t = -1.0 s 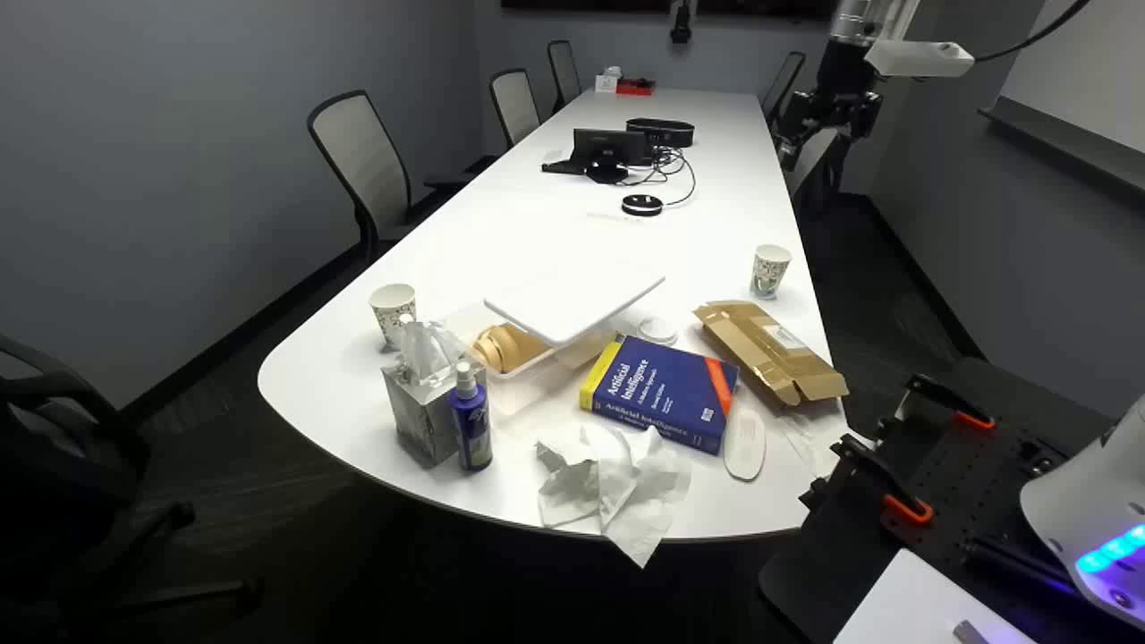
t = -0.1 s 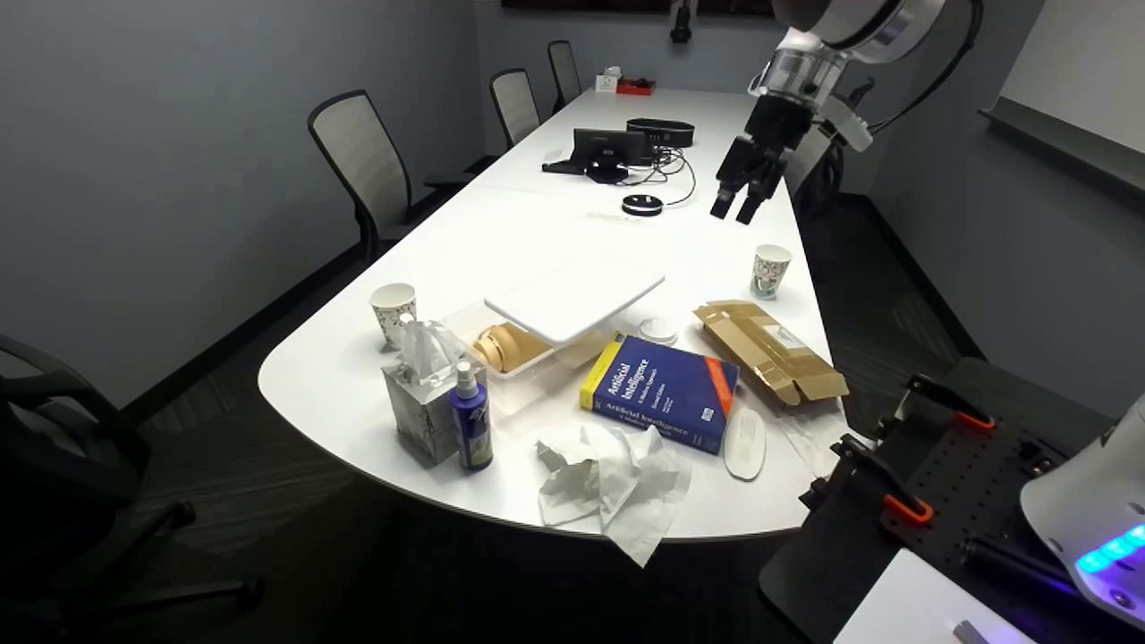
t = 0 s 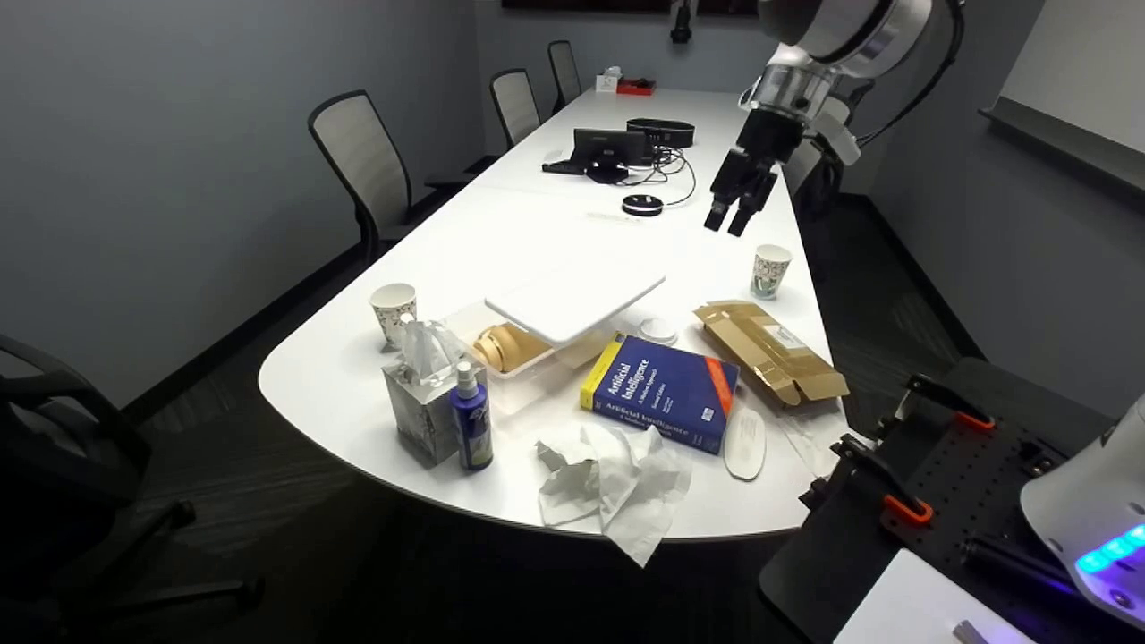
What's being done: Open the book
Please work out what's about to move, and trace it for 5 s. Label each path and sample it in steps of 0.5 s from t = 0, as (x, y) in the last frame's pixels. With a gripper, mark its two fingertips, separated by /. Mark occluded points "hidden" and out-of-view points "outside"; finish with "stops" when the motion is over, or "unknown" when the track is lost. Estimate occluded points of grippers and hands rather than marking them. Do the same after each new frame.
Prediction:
gripper: (733, 234)/(713, 230) (705, 323)/(699, 321) (696, 354)/(693, 355) (690, 351)/(684, 353) (687, 345)/(682, 353) (682, 349)/(678, 358) (683, 352)/(678, 359) (694, 360)/(693, 353) (691, 355)/(690, 341) (674, 366)/(674, 353) (665, 365)/(667, 353)

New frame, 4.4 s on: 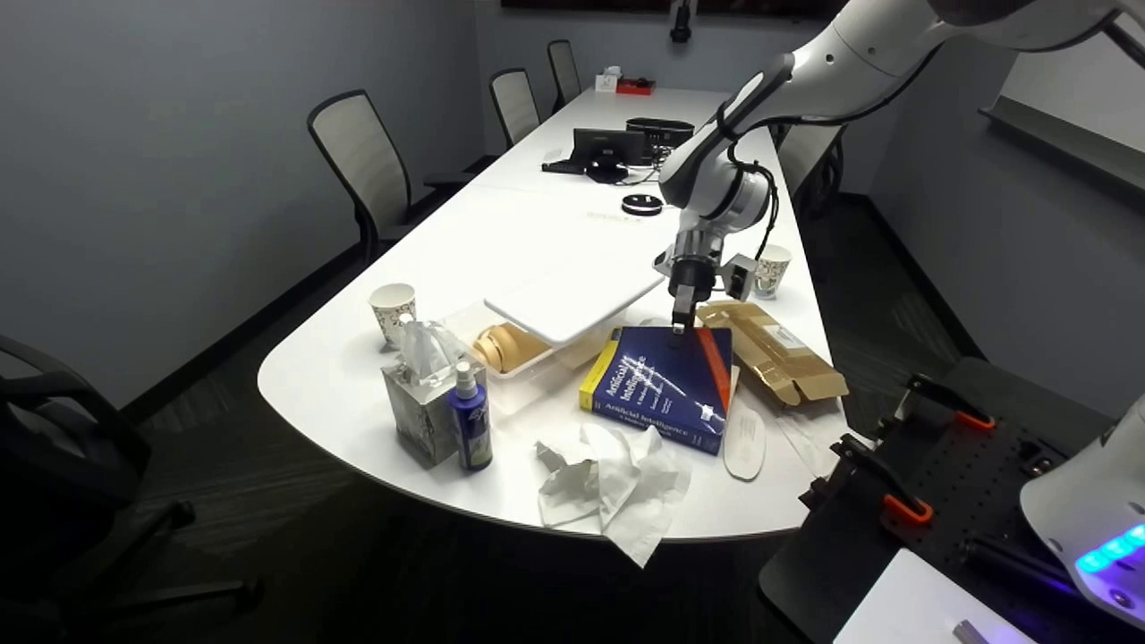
blue hardcover textbook: (660, 386) (661, 381) (661, 375) (662, 371) (660, 377) (657, 385) (654, 392) (649, 400) (642, 417) (639, 435) (640, 435)
gripper: (678, 364)/(677, 351) (666, 365)/(667, 354) (659, 360)/(670, 344) (643, 347)/(665, 326) (644, 342)/(672, 315) (644, 354)/(674, 323) (645, 378)/(676, 345) (639, 409)/(669, 380) (622, 434)/(650, 417) (629, 444)/(652, 439) (630, 446)/(652, 444)

